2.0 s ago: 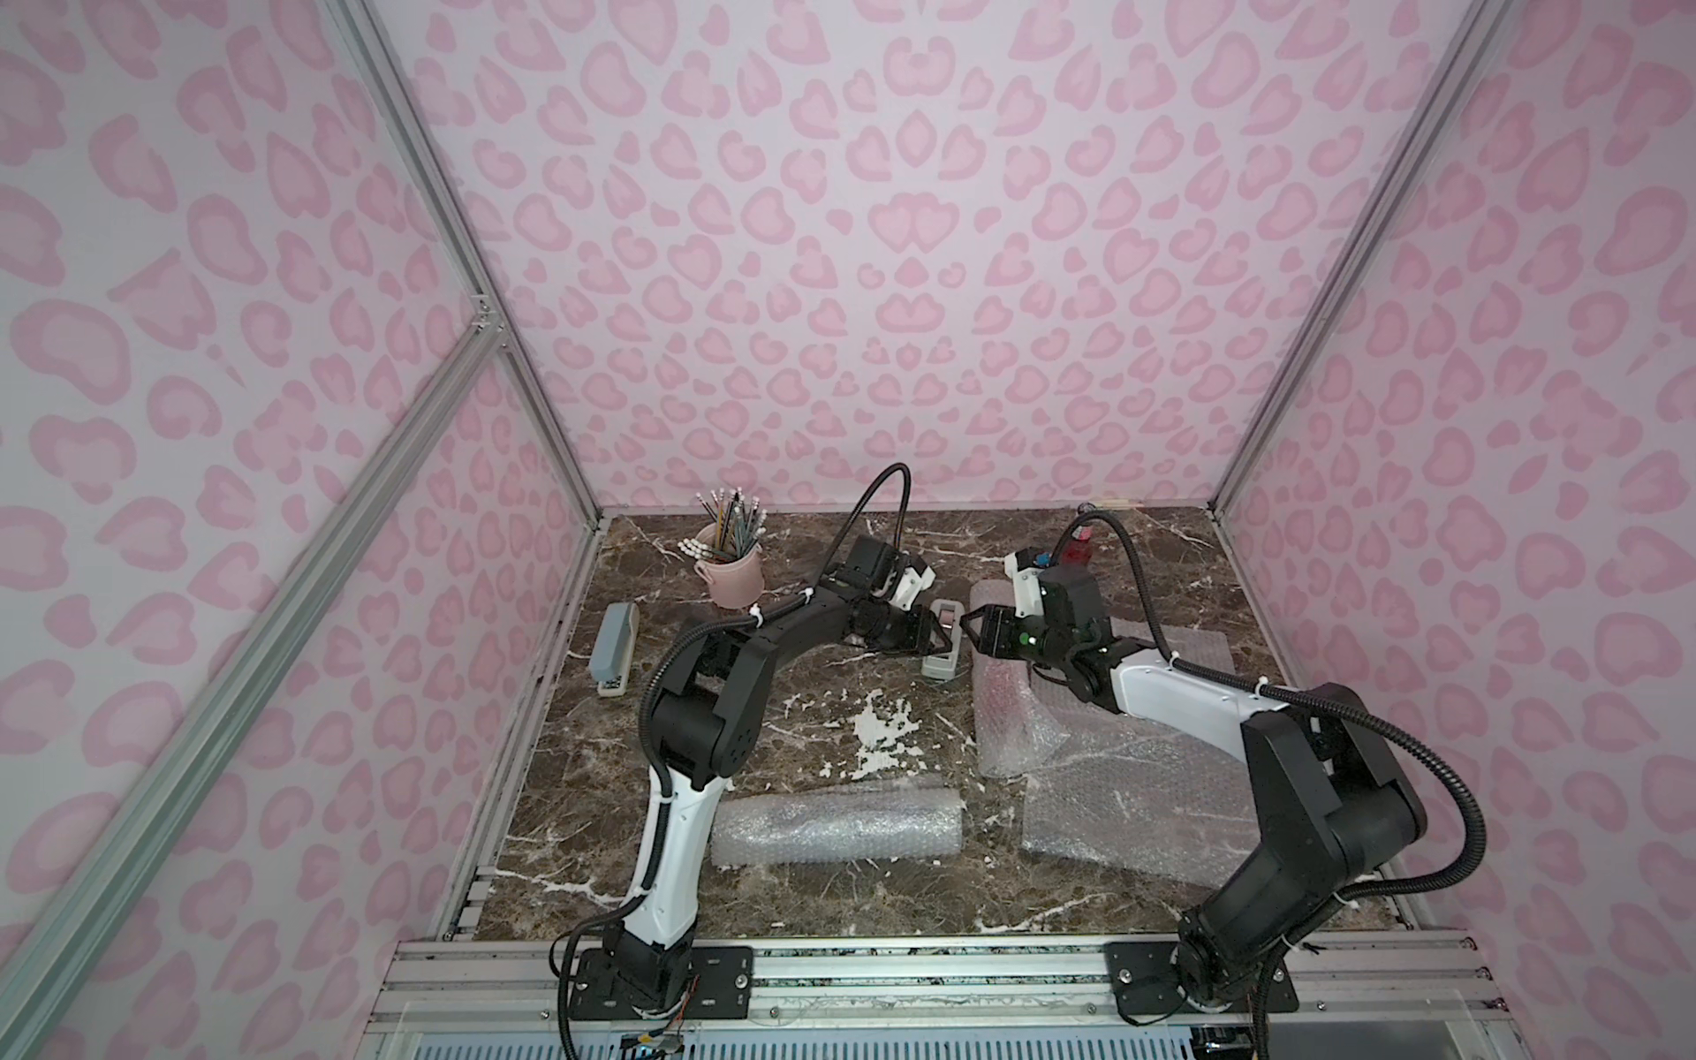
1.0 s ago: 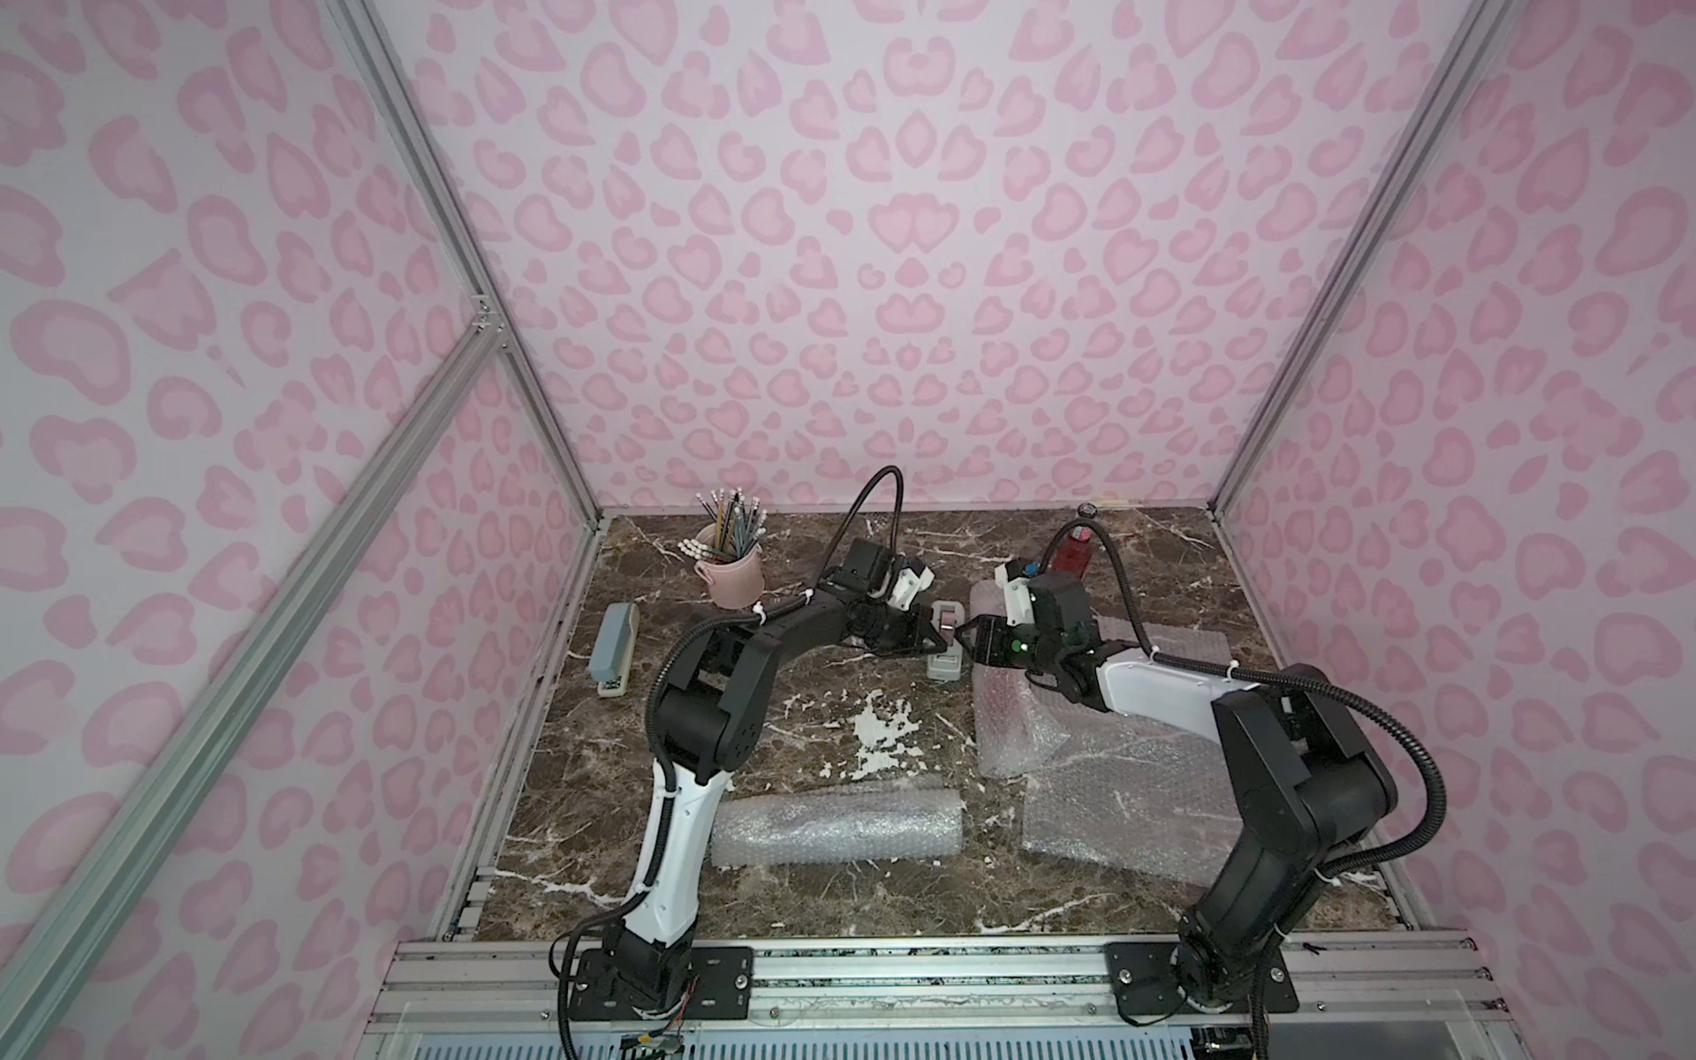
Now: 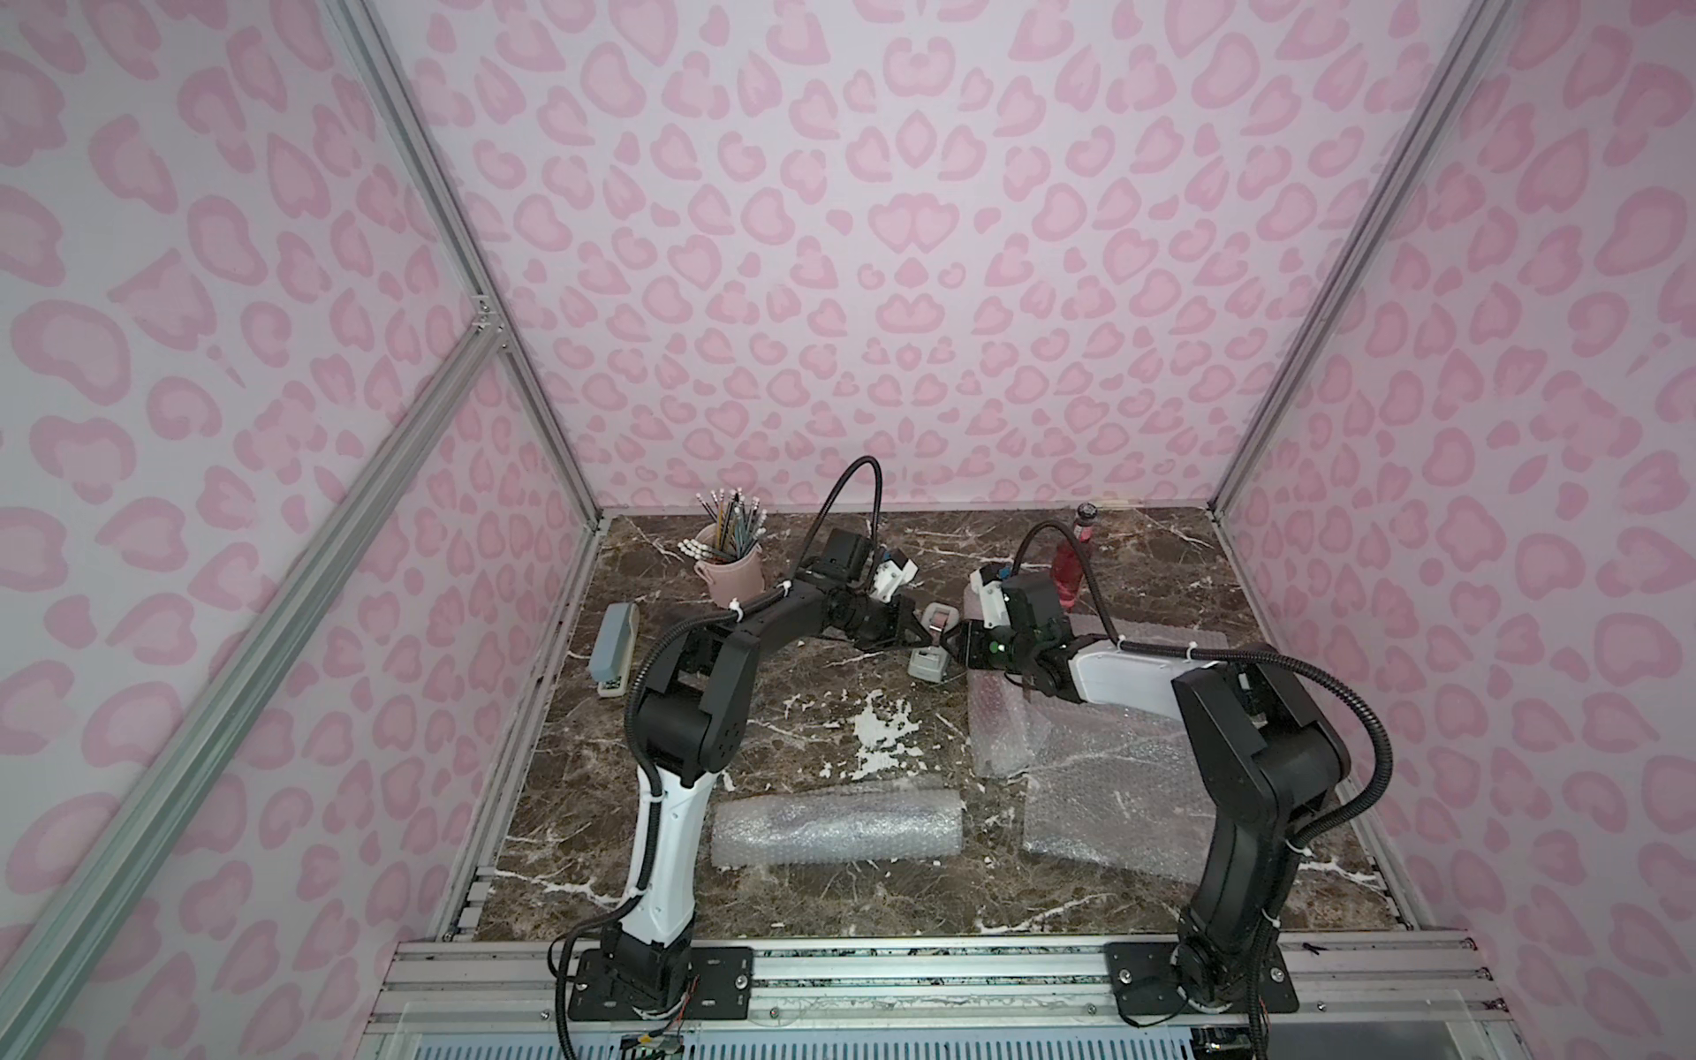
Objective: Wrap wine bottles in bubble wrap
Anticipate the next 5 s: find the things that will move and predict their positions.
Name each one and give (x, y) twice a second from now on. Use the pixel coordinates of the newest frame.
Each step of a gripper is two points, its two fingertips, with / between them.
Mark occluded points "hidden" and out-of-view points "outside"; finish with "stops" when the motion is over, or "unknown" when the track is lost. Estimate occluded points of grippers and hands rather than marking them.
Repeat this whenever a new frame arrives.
robot's left gripper: (931, 641)/(932, 641) (926, 642)/(926, 642) (912, 672)/(913, 672) (903, 647)/(922, 644) (914, 647)/(931, 643) (923, 651)/(928, 649) (924, 646)/(925, 646) (911, 681)/(912, 681) (912, 700)/(913, 700) (911, 713)/(912, 713) (911, 724)/(912, 724)

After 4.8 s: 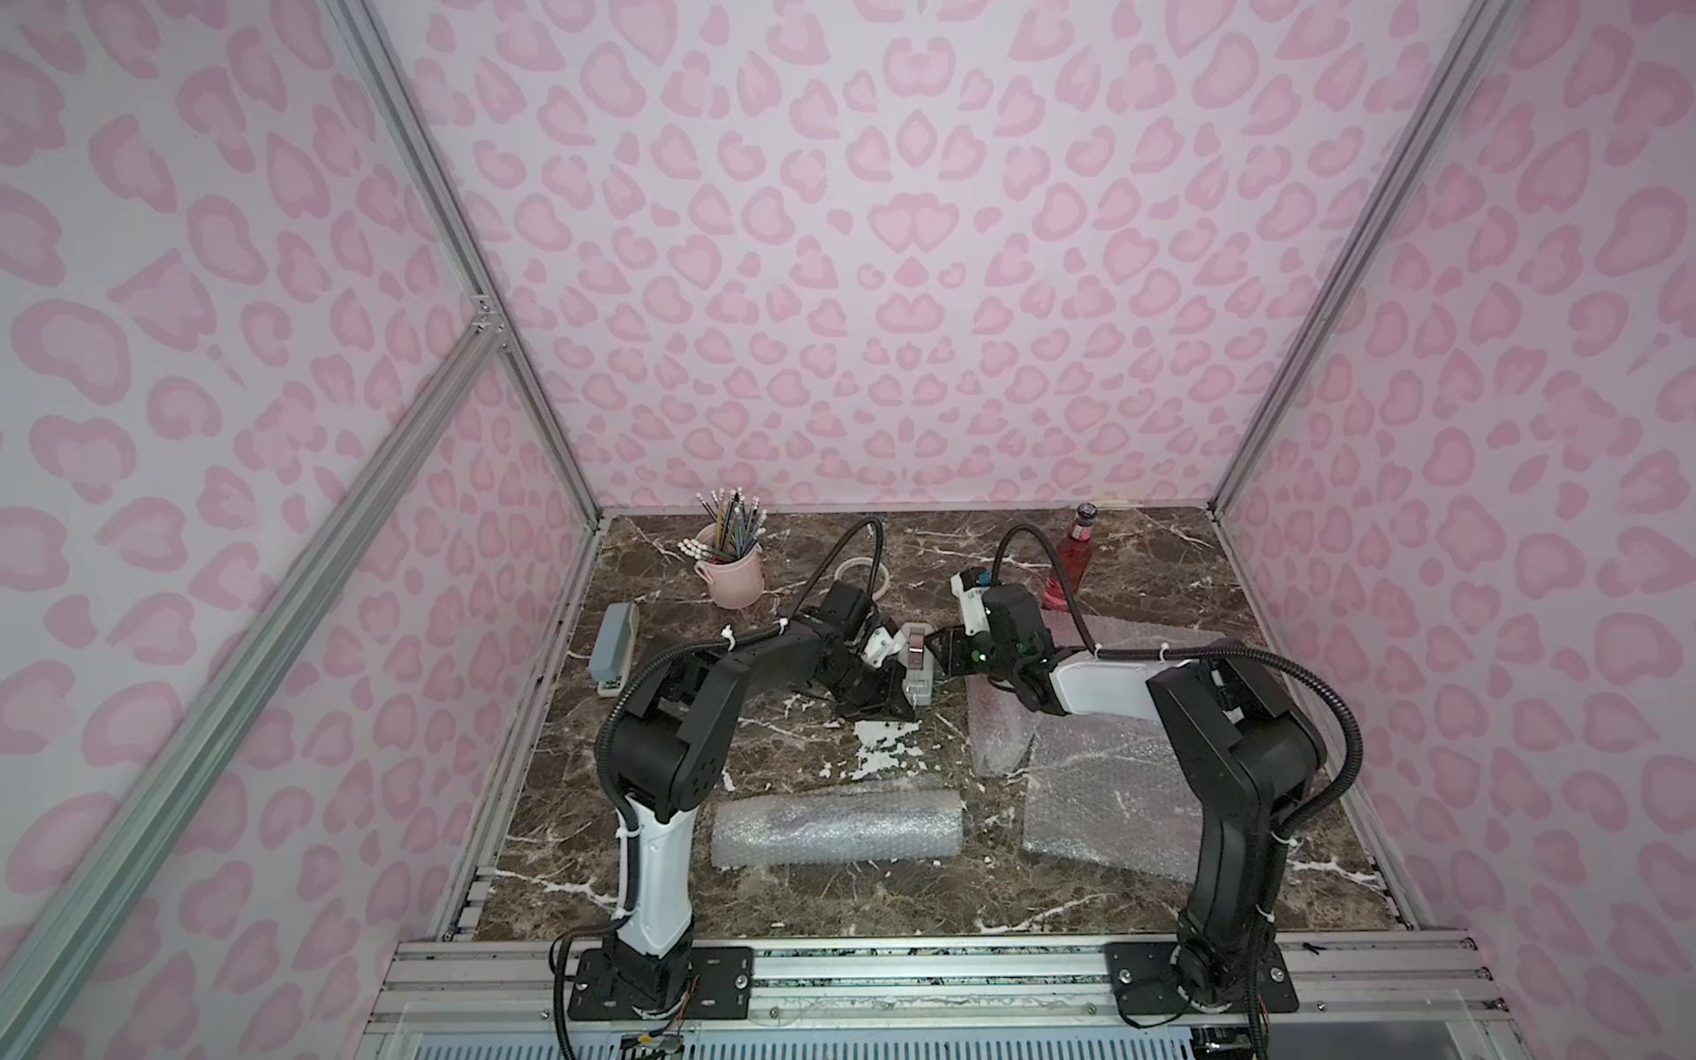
robot's left gripper: (913, 720)/(914, 720) (896, 731)/(896, 731) (858, 705)/(859, 705) (796, 702)/(797, 702) (782, 724)/(783, 724) (781, 731)/(782, 731) (777, 731)/(778, 731) (791, 731)/(792, 731) (814, 765)/(815, 765) (835, 783)/(835, 783) (835, 803)/(836, 802)
robot's right gripper: (929, 644)/(943, 643) (934, 643)/(948, 643) (901, 655)/(943, 629) (844, 784)/(863, 739) (840, 826)/(846, 791) (838, 843)/(840, 823) (838, 842)/(845, 810) (856, 834)/(864, 793) (862, 837)/(867, 797) (860, 843)/(864, 806) (857, 846)/(861, 810)

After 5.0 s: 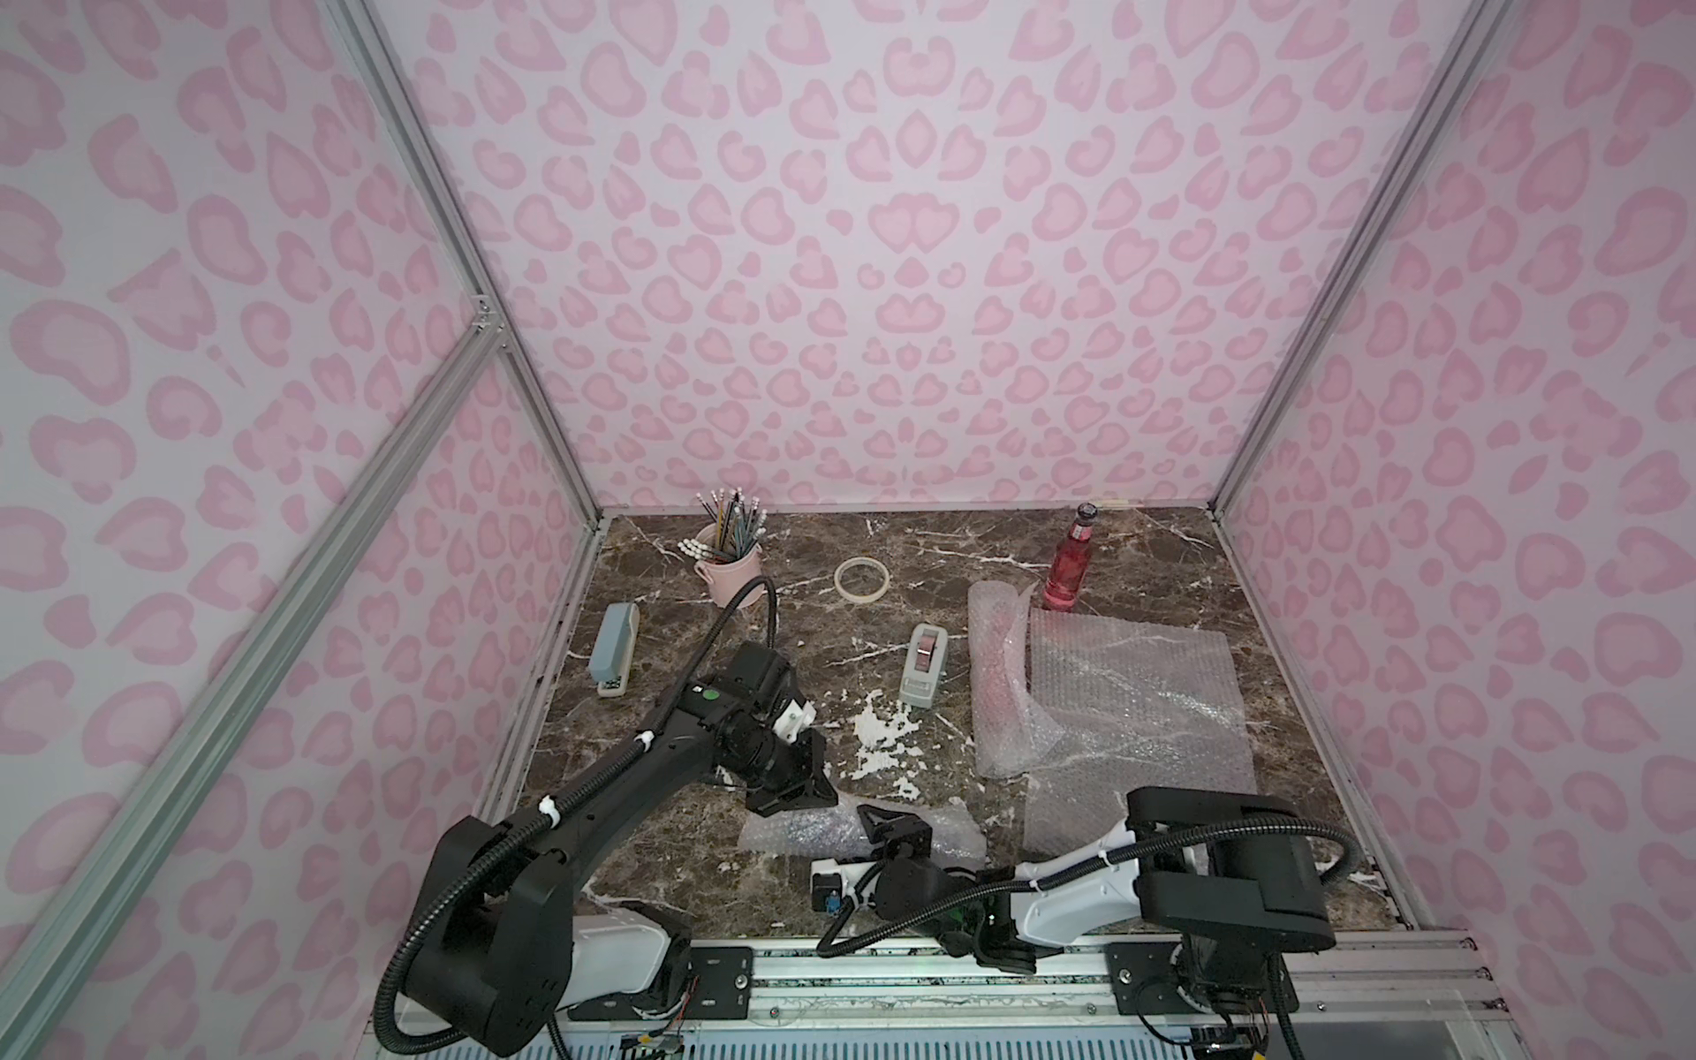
robot's left gripper: (835, 801)/(836, 801) (830, 821)/(830, 821) (830, 831)/(831, 831) (824, 842)/(825, 842) (822, 838)/(823, 838) (821, 839)/(822, 839) (820, 844)/(821, 843) (817, 846)/(820, 845) (817, 847)/(820, 846) (813, 850)/(819, 847) (801, 865)/(813, 861)
robot's right gripper: (857, 846)/(861, 810) (856, 847)/(860, 811) (851, 854)/(856, 808) (842, 822)/(858, 771) (824, 805)/(841, 773) (823, 806)/(839, 780) (827, 810)/(841, 788) (833, 803)/(851, 773) (817, 823)/(834, 790) stops

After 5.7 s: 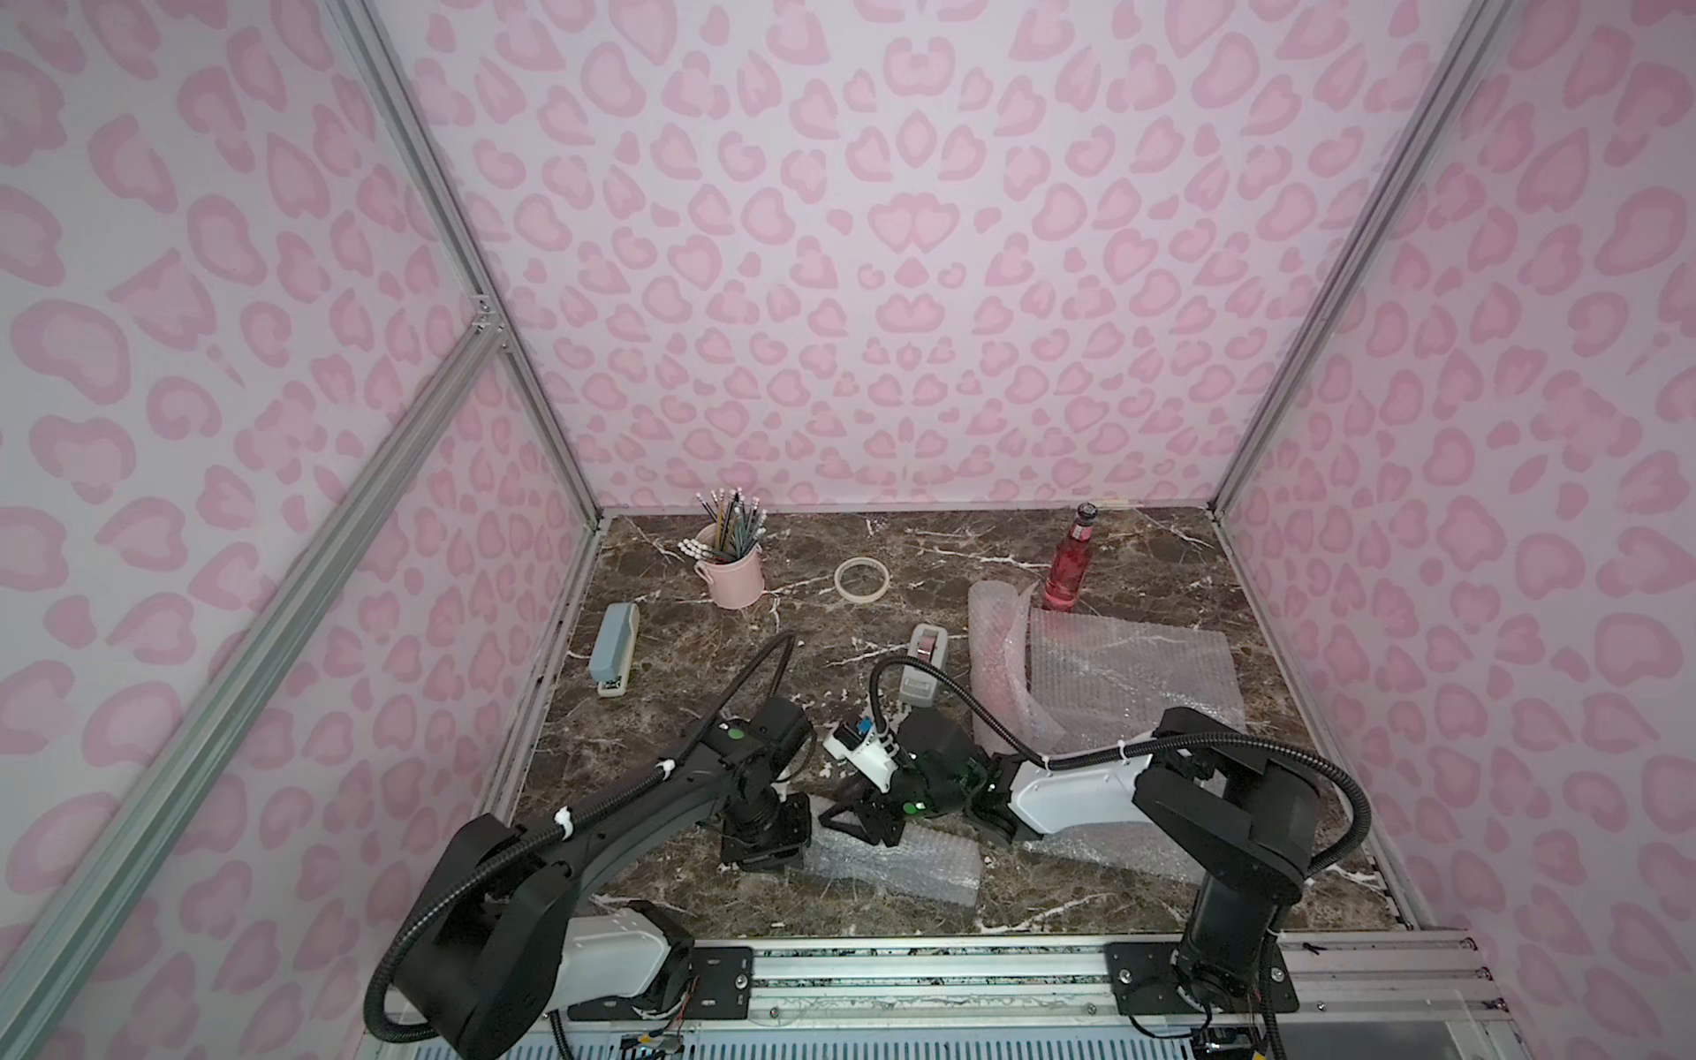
bubble-wrapped clear bottle: (869, 856) (872, 850) (872, 847) (872, 845) (872, 845) (861, 828) (844, 799) (830, 776) (830, 776) (828, 773) (815, 740)
robot's left gripper: (783, 868)/(801, 863) (795, 848)/(807, 844) (803, 846)/(825, 838) (750, 849)/(810, 804) (784, 854)/(834, 795) (814, 827)/(845, 793) (788, 707)/(826, 700) (788, 688)/(838, 690) (779, 744)/(839, 732) (799, 776)/(850, 758) (793, 727)/(829, 723)
robot's right gripper: (823, 819)/(835, 797) (826, 813)/(837, 792) (835, 797)/(855, 767) (866, 755)/(898, 712) (890, 740)/(925, 702) (911, 735)/(948, 699) (945, 700)/(986, 669) (988, 686)/(1036, 664) stops

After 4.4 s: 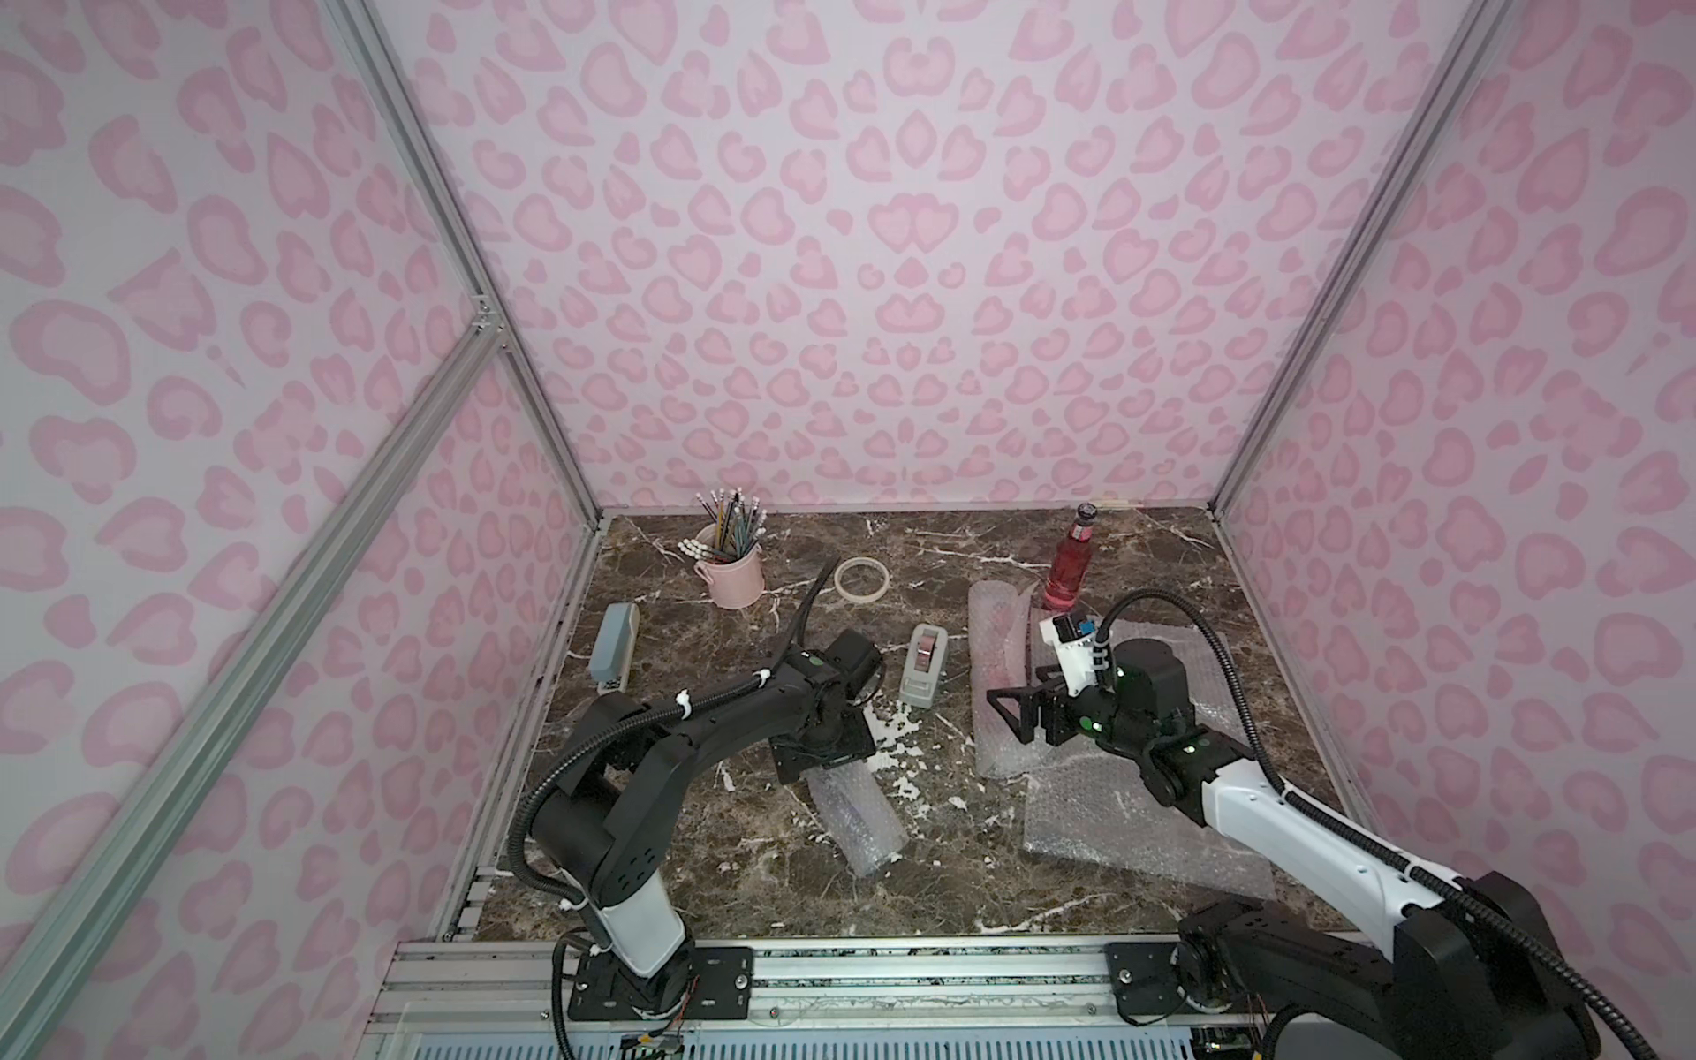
bubble-wrapped clear bottle: (830, 776) (819, 750) (790, 678) stops
bubble wrap sheet: (1140, 747) (1140, 747) (1140, 747) (1140, 747) (1141, 738) (1121, 725) (1008, 724) (915, 793) (896, 800) (896, 791) (896, 784)
robot's left gripper: (799, 772)/(853, 754) (794, 740)/(831, 732) (778, 676)/(811, 684) (771, 662)/(820, 673) (770, 635)/(832, 647) (769, 633)/(832, 644) (702, 614)/(775, 624) (666, 630)/(742, 636) (685, 646)/(757, 653) (710, 657)/(777, 662) (760, 690)/(822, 694)
robot's right gripper: (989, 693)/(1035, 672) (989, 692)/(1035, 672) (1032, 661)/(1087, 653) (1091, 647)/(1154, 655) (1100, 653)/(1138, 658) (1115, 653)/(1117, 654) (969, 688)/(971, 687) (897, 684)/(899, 685) (863, 704)/(873, 709) (893, 612)/(952, 632) (1044, 563)/(1107, 554)

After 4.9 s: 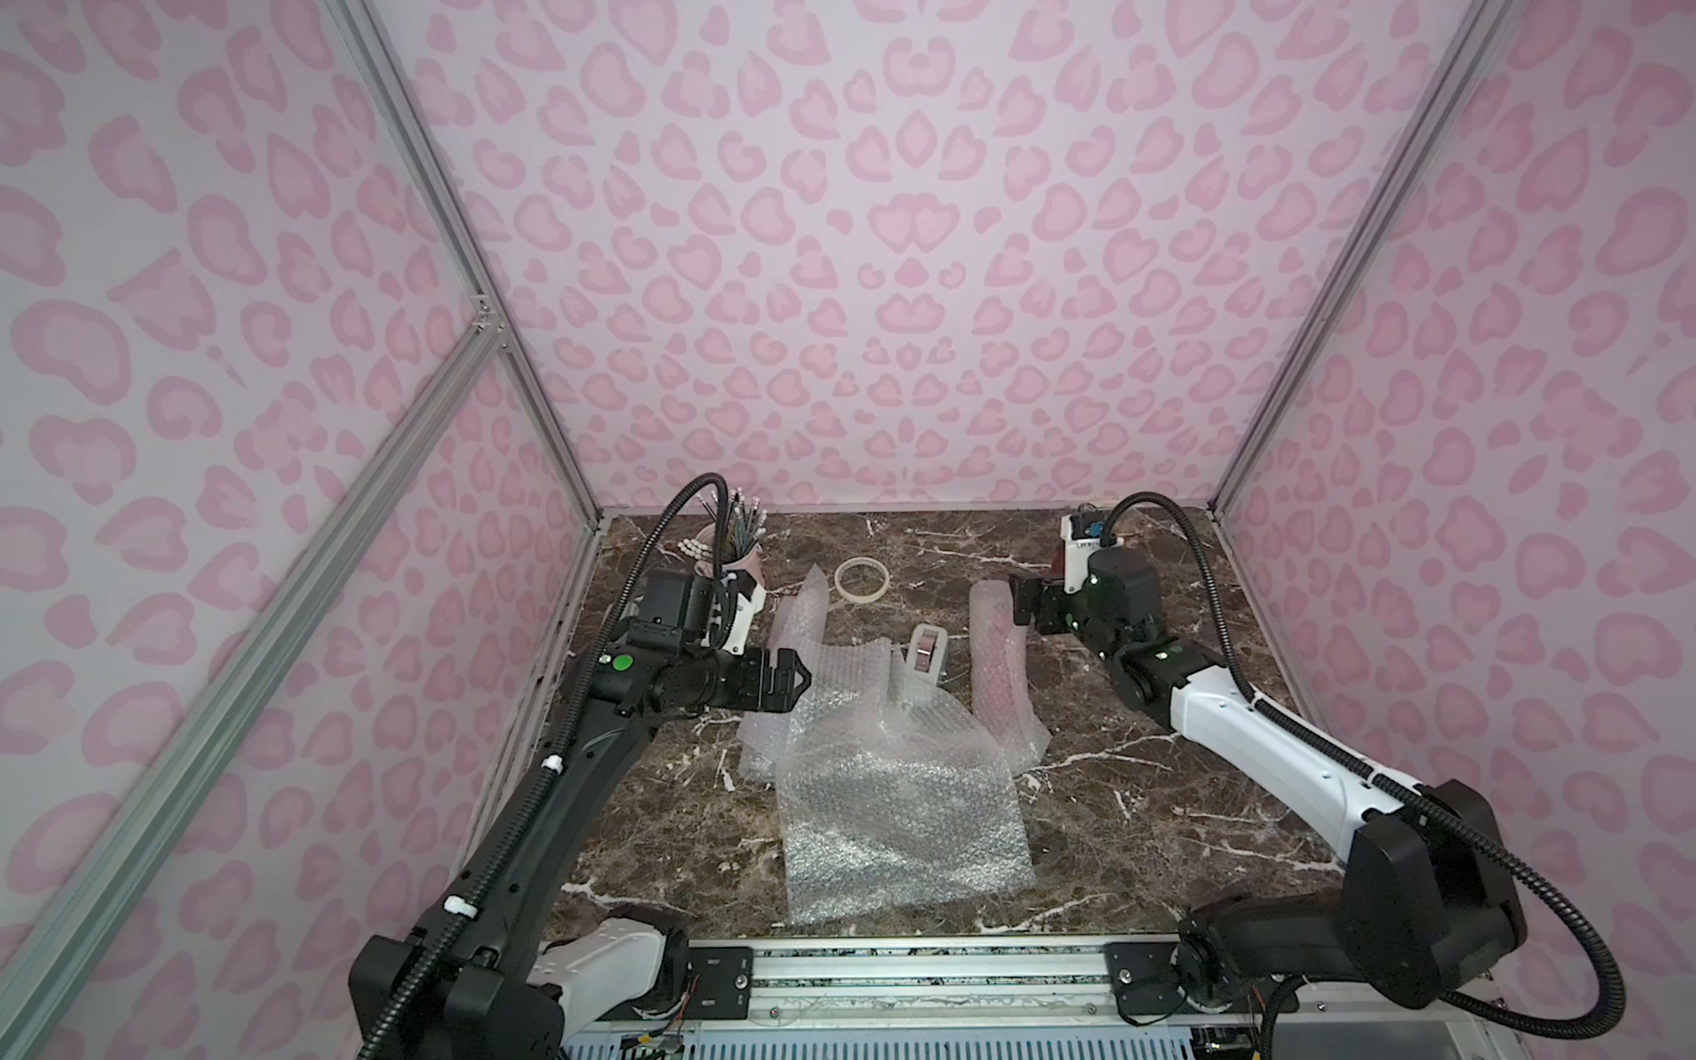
bubble wrap sheet: (896, 784) (896, 784) (896, 784) (891, 789) (874, 799) (853, 808) stops
red bottle: (1071, 559) (1071, 559) (1071, 559) (1080, 557) (1083, 560) (1061, 593) (991, 720) (930, 813) (887, 831) (854, 837) (842, 840)
robot's left gripper: (747, 676)/(809, 680) (805, 752)/(868, 764) (867, 803)/(919, 827) (848, 839)/(895, 860) (796, 870)/(843, 893) (811, 792)/(865, 811) (828, 724)/(878, 728) (835, 710)/(884, 716) (798, 686)/(851, 690) (768, 689)/(824, 691) (766, 702)/(823, 704)
robot's right gripper: (1014, 575)/(1077, 571) (1069, 534)/(1126, 521) (1058, 514)/(1092, 501) (1065, 515)/(1081, 508) (1084, 507)/(1100, 499) (1040, 549)/(1055, 534) (950, 706)/(957, 683) (902, 788)/(906, 764) (819, 813)/(822, 787) (765, 833)/(768, 810) (781, 839)/(786, 788)

